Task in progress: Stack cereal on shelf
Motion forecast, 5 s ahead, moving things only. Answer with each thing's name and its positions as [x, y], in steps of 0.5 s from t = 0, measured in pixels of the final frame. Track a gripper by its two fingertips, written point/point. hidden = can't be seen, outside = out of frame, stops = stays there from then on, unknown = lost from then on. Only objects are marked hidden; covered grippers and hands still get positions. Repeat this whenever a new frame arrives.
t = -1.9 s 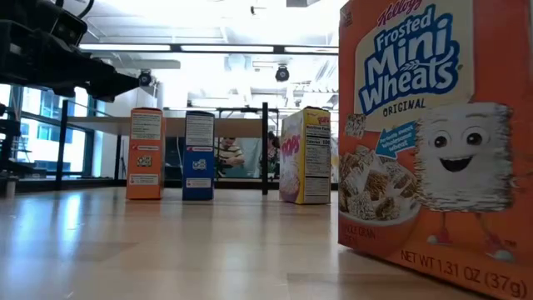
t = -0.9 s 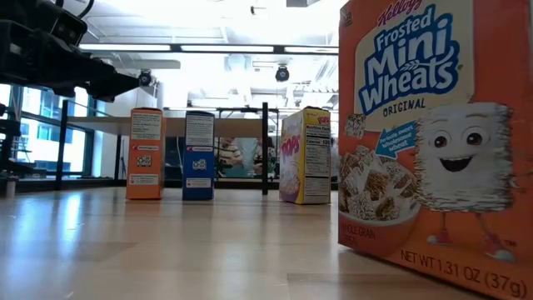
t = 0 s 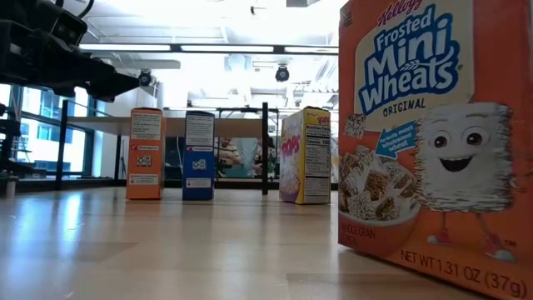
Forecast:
robot's left gripper: [138, 83]/[114, 72] [138, 83]/[114, 72] [138, 83]/[114, 72] [138, 83]/[114, 72] [138, 83]/[114, 72] [138, 83]/[114, 72] [140, 83]/[117, 71] [149, 72]/[141, 52] [155, 63]/[154, 42] [167, 63]/[177, 44] [160, 74]/[177, 58]

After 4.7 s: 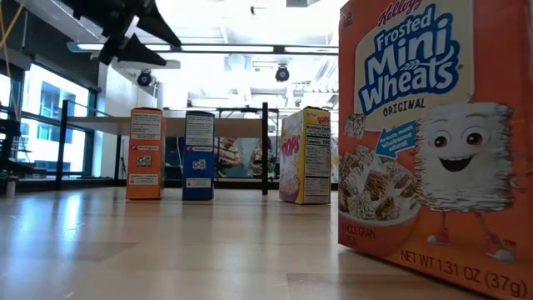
orange Mini-Wheats cereal box: [146, 153] [146, 153] [146, 153] [146, 153] [146, 153] [146, 153] [144, 153] [144, 153] [144, 152] [144, 150] [145, 137]
robot's left gripper: [167, 63]/[181, 46] [153, 85]/[173, 70] [145, 105]/[168, 92] [138, 119]/[168, 106] [139, 126]/[172, 112] [137, 135]/[173, 122] [135, 136]/[166, 126] [138, 135]/[161, 128] [141, 134]/[159, 128] [144, 133]/[160, 128] [149, 123]/[158, 119]

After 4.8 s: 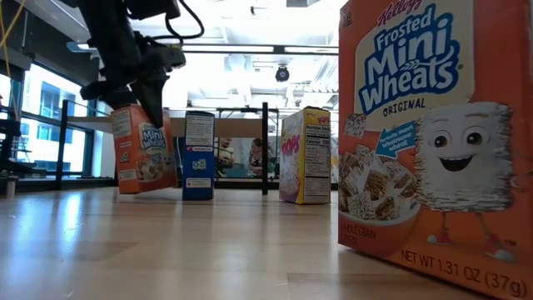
orange Mini-Wheats cereal box: [144, 148] [146, 119] [150, 89] [170, 42] [190, 2] [219, 15] [232, 59] [232, 86] [231, 93] [231, 96] [232, 99]
robot's left gripper: [146, 131]/[159, 127] [151, 105]/[158, 99] [148, 73]/[152, 66] [171, 27]/[174, 22] outside [215, 3]/[219, 5] [231, 48]/[233, 49] [234, 74]/[234, 73] [234, 80]/[233, 80] [238, 86]/[237, 86] [237, 89]/[235, 88]

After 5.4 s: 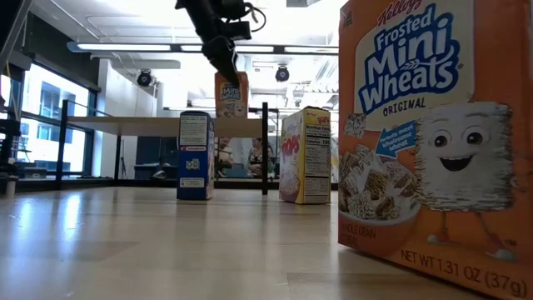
robot's left gripper: [238, 87]/[236, 87] [238, 78]/[237, 78] [226, 69]/[226, 68] [205, 73]/[206, 71] [202, 98]/[202, 97] [199, 94]/[201, 92] [206, 100]/[207, 98] [213, 109]/[215, 108] [217, 106]/[219, 105] [217, 106]/[219, 105] [206, 100]/[209, 99]

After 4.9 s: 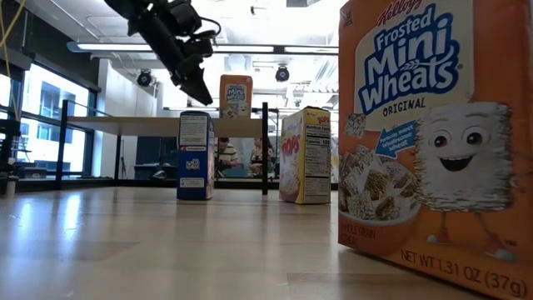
robot's left gripper: [207, 104]/[211, 103] [201, 81]/[204, 77] [202, 69]/[205, 63] [188, 76]/[190, 67] [187, 67]/[188, 52] [194, 59]/[195, 43] stops
robot's right gripper: [412, 95]/[401, 99] [412, 95]/[401, 99] [412, 95]/[401, 99] [412, 94]/[401, 99] [411, 58]/[401, 72] outside/[418, 15] outside outside outside [355, 11]/[364, 38] [357, 44]/[376, 68]

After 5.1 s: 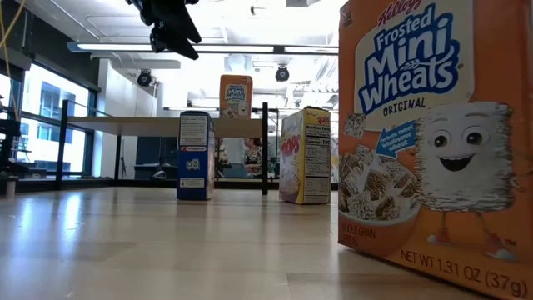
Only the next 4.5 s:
robot's right gripper: [357, 47]/[377, 71] [357, 71]/[385, 91] [357, 92]/[389, 109] [350, 93]/[382, 109] [353, 94]/[388, 111] [351, 109]/[386, 124] [348, 117]/[384, 132] [358, 132]/[388, 142] [365, 133]/[386, 141] [374, 129]/[393, 137]

